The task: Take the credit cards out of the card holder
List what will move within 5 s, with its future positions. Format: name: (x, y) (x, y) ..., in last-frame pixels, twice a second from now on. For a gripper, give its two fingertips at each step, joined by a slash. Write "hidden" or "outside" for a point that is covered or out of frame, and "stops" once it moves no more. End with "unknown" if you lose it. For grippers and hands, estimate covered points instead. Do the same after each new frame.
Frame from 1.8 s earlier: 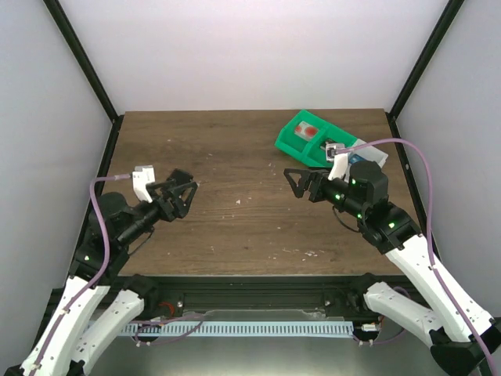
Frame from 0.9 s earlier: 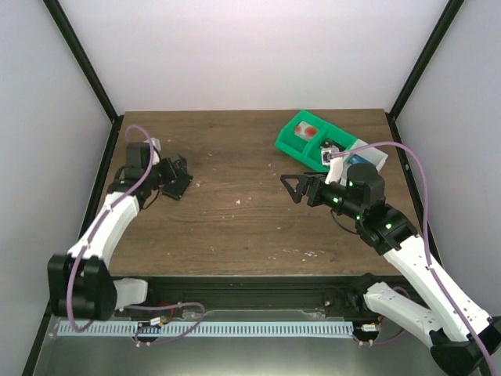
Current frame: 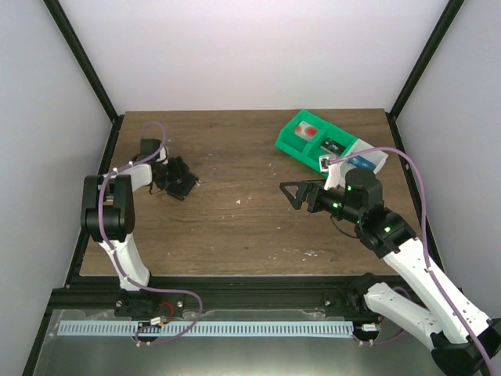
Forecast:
black card holder: (182, 186) (212, 192) (228, 194) (238, 198) (245, 202) (248, 207) (249, 218) (245, 216) (247, 220) stops
robot's left gripper: (170, 177)/(187, 168) (198, 187)/(212, 181) (218, 188)/(228, 184) (230, 197)/(236, 194) (233, 200)/(238, 198) (228, 214)/(235, 212) (232, 218)/(241, 215) (236, 223)/(244, 220) (239, 226)/(247, 222) (241, 224)/(247, 222) (244, 224)/(245, 224)
robot's right gripper: (282, 179)/(302, 179) (278, 193)/(299, 196) (278, 195)/(286, 197) (260, 199)/(268, 202) (249, 197)/(255, 198) (256, 201)/(256, 201) (255, 213)/(255, 213) (250, 211)/(251, 211) (252, 215)/(252, 215) stops

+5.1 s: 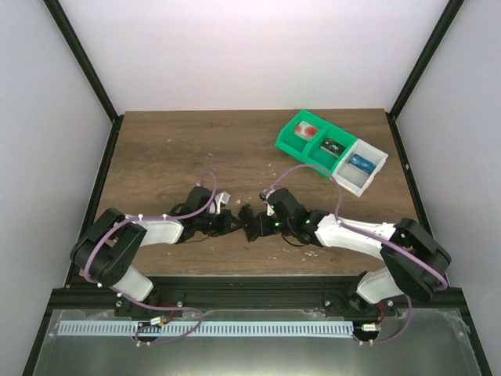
robot's left gripper: (243, 224)/(243, 224) (238, 223)/(238, 223) (236, 222)/(236, 222) (236, 220)/(236, 220) (235, 222)/(235, 222) (232, 227)/(232, 227) (217, 225)/(217, 225) (218, 225)/(218, 225) (219, 225)/(219, 225) (210, 227)/(219, 223) (215, 232)/(223, 228)
robot's right gripper: (252, 218)/(252, 218) (256, 219)/(258, 219) (248, 222)/(263, 221) (244, 225)/(260, 223) (251, 223)/(263, 221) (261, 217)/(267, 216) (267, 221)/(267, 221) (259, 224)/(270, 225) (244, 220)/(247, 220) (250, 229)/(250, 229) (251, 230)/(252, 230)

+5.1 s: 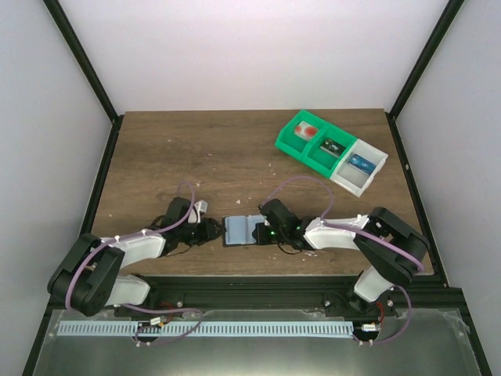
robot's left gripper: (218, 232)/(226, 229) (227, 228)/(227, 228) (228, 227)/(228, 226) (227, 230)/(227, 230) (226, 232)/(226, 232) (227, 235)/(227, 235) (228, 238)/(228, 238) stops
robot's right gripper: (252, 231)/(253, 231) (251, 234)/(255, 233) (238, 226)/(252, 225) (235, 228)/(248, 226) (241, 227)/(253, 226) (240, 218)/(252, 216) (233, 230)/(249, 227) (235, 233)/(250, 231) (249, 229)/(261, 227) (238, 226)/(250, 224) (235, 236)/(250, 233)

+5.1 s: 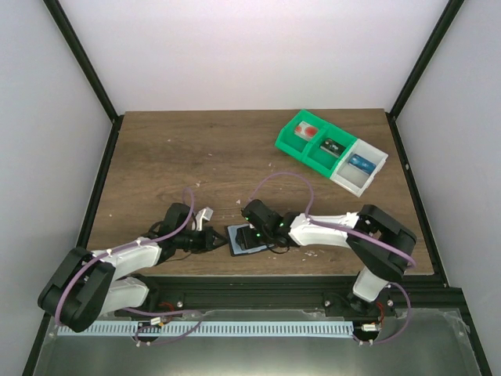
robot's left gripper: (227, 241)/(227, 241) (227, 241)/(227, 241) (227, 241)/(227, 241) (227, 242)/(227, 242) (228, 242)/(228, 242) (227, 244)/(227, 244) (221, 234)/(225, 233) (224, 232)/(231, 228) (225, 236)/(232, 232) (229, 236)/(236, 232) (231, 237)/(238, 232)
robot's right gripper: (234, 236)/(249, 233) (233, 236)/(249, 233) (233, 236)/(249, 233) (242, 231)/(257, 228) (250, 222)/(263, 219) (237, 230)/(246, 228) (251, 237)/(254, 236) (246, 234)/(249, 234) stops

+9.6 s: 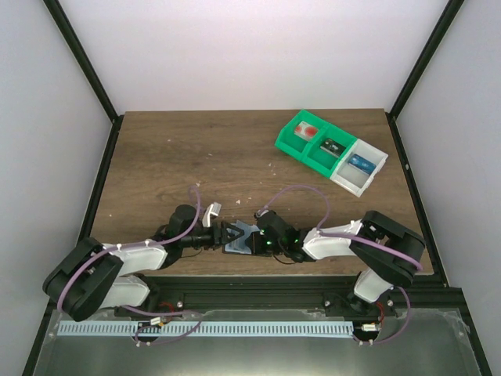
blue credit card: hidden hidden (254, 237) (257, 239) (257, 239) (256, 239) (254, 238) (255, 238) (255, 237) (245, 231) (237, 223)
robot's left gripper: (236, 235)/(244, 232) (242, 238)/(250, 234) (254, 233)/(262, 229) (247, 235)/(254, 233) (244, 238)/(251, 235) (243, 239)/(249, 237) (246, 239)/(251, 238) (247, 241)/(250, 239) (250, 240)/(250, 240) (242, 238)/(242, 238) (233, 228)/(233, 228)
robot's right gripper: (245, 239)/(247, 239) (247, 239)/(254, 238) (264, 227)/(274, 227) (263, 233)/(269, 233) (261, 236)/(265, 236) (259, 239)/(263, 239) (258, 239)/(262, 239) (258, 239)/(262, 239) (259, 239)/(262, 239) (259, 239)/(262, 239) (255, 238)/(261, 238)

